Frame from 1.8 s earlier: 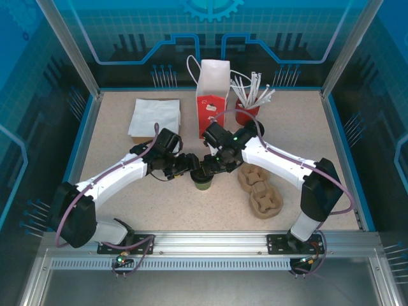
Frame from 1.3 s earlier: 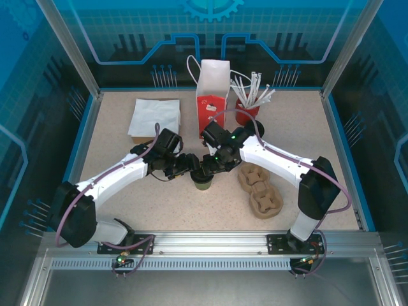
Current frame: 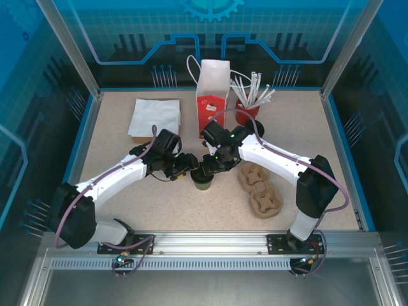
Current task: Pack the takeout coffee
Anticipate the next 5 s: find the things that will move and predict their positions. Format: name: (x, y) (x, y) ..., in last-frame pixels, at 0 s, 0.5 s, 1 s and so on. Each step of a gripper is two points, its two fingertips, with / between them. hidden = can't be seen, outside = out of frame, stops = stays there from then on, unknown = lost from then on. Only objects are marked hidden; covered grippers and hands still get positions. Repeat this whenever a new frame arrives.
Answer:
robot's left gripper: (185, 173)/(196, 167) (180, 164)/(193, 157) (179, 179)/(188, 172) (183, 180)/(192, 173) (184, 180)/(192, 174) (186, 179)/(192, 175) (188, 179)/(193, 176) (185, 179)/(192, 174) (184, 175)/(194, 166) (175, 170)/(188, 160) (172, 171)/(186, 161)
robot's right gripper: (209, 172)/(215, 171) (209, 172)/(216, 170) (204, 165)/(214, 163) (202, 166)/(211, 164) (202, 167)/(211, 165) (203, 167)/(211, 165) (204, 167)/(212, 166) (203, 167)/(211, 166) (203, 166)/(211, 164) (203, 168)/(219, 166) (194, 178)/(215, 177)

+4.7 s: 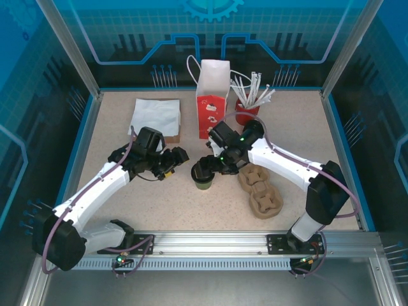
green cup with black lid: (203, 177) (201, 177) (193, 175) stops
robot's left gripper: (174, 171)/(187, 160) (171, 171)/(185, 161) (160, 171)/(173, 158) (168, 173)/(178, 161) (174, 177)/(183, 168) (176, 176)/(183, 170) (177, 176)/(184, 170) (175, 177)/(184, 169) (162, 166)/(174, 154) (141, 170)/(154, 154) (141, 172)/(154, 156)
robot's right gripper: (200, 176)/(220, 174) (191, 175)/(212, 174) (182, 168)/(202, 167) (194, 165)/(208, 163) (197, 169)/(208, 167) (197, 171)/(206, 169) (197, 172)/(205, 170) (197, 169)/(208, 167) (190, 170)/(211, 161) (183, 179)/(201, 164) (183, 180)/(200, 164)

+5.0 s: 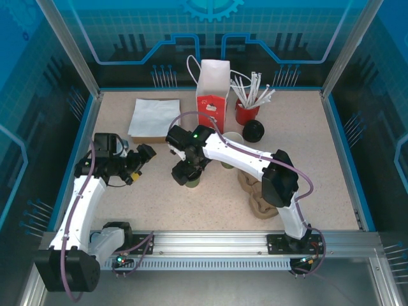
green cup with black lid: (191, 174) (191, 174) (191, 174) hidden (272, 135) (275, 138) (280, 145) stops
robot's left gripper: (141, 172)/(154, 156) (141, 173)/(155, 156) (141, 174)/(155, 158) (143, 173)/(156, 157) (146, 171)/(158, 156) (147, 171)/(159, 156) (148, 171)/(160, 157) (148, 171)/(160, 157) (148, 170)/(161, 155) (155, 148)/(169, 135) (174, 102)/(192, 94)
robot's right gripper: (183, 180)/(200, 164) (183, 181)/(200, 165) (185, 182)/(199, 169) (188, 176)/(204, 162) (232, 144)/(253, 136) (284, 147)/(306, 149) (277, 144)/(296, 147) (271, 147)/(293, 149) (274, 142)/(297, 144) (276, 137)/(300, 139) (271, 155)/(292, 159)

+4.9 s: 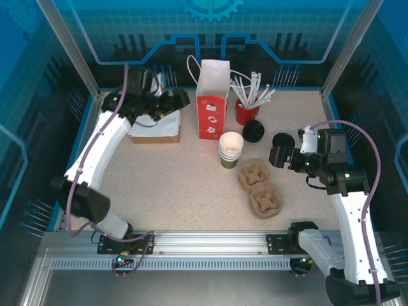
red and white paper bag: (212, 100) (212, 100) (210, 99) (201, 90) (188, 113) (182, 142) (181, 152) stops
brown pulp cup carrier: (260, 189) (260, 189) (260, 189) (260, 189) (260, 189) (260, 189) (260, 189) (258, 190) (254, 184) (252, 182) (251, 181)
stack of brown pulp cup carriers: (260, 190) (260, 190) (260, 190) (260, 190) (260, 190) (260, 190) (260, 190) (258, 191) (254, 186) (252, 183) (251, 183)
robot's left gripper: (170, 111)/(187, 102) (185, 88)/(199, 82) (193, 90)/(195, 89) (184, 81)/(184, 81) (165, 108)/(165, 108) (162, 149)/(162, 149) (161, 151)/(166, 150) (153, 150)/(166, 146) (150, 148)/(163, 144) stops
robot's right gripper: (272, 154)/(292, 157) (269, 160)/(290, 164) (269, 160)/(289, 165) (270, 163)/(291, 168) (272, 167)/(292, 171) (265, 183)/(283, 184) (264, 187)/(282, 189) (269, 192)/(277, 193) (266, 190)/(270, 191) (265, 187)/(268, 187) (259, 184)/(264, 185)

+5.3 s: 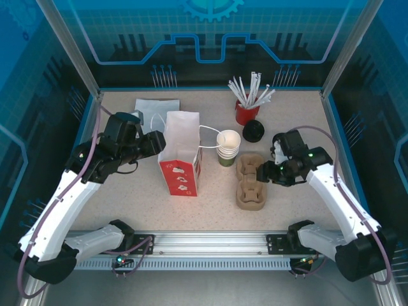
brown pulp cup carrier: (251, 181) (251, 181) (251, 181) (251, 181) (251, 181) (252, 181) (252, 182) (252, 179) (253, 177) (256, 170) (247, 151)
robot's left gripper: (147, 144)/(161, 140) (134, 146)/(156, 140) stops
robot's right gripper: (259, 178)/(271, 181) (254, 175)/(266, 161) (250, 183)/(255, 165) (249, 187)/(253, 169) (249, 190)/(251, 174) (250, 186)/(252, 176) (251, 186)/(252, 175) (249, 184)/(251, 173) (250, 184)/(252, 173) (257, 181)/(259, 169) (249, 159)/(252, 145)

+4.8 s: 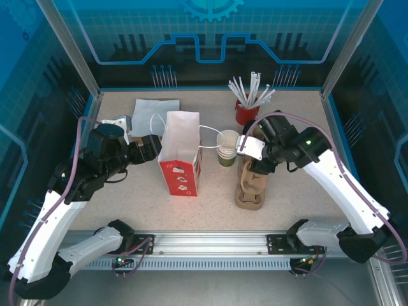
red and white paper bag: (181, 154) (181, 154) (181, 154) (182, 156) (182, 158) (186, 162) (189, 165) stops
brown pulp cup carrier: (255, 161) (232, 133) (184, 113) (185, 125) (185, 136) (189, 145) (193, 153) (195, 157) (196, 157) (196, 159) (195, 161)
robot's left gripper: (133, 146)/(156, 141) (136, 153)/(158, 147) (148, 154)/(163, 147) (154, 153)/(162, 150) (161, 153)/(164, 151) (164, 153)/(164, 153) (166, 156)/(166, 156) (165, 158)/(165, 158) stops
robot's right gripper: (252, 166)/(256, 153) (230, 141)/(232, 127) (182, 121)/(184, 109) (181, 127)/(182, 116) (181, 144)/(181, 133) (186, 154)/(185, 143) (190, 162)/(190, 151) (190, 165)/(192, 155) (194, 168)/(198, 159) (195, 173)/(199, 164) (195, 177)/(199, 168)

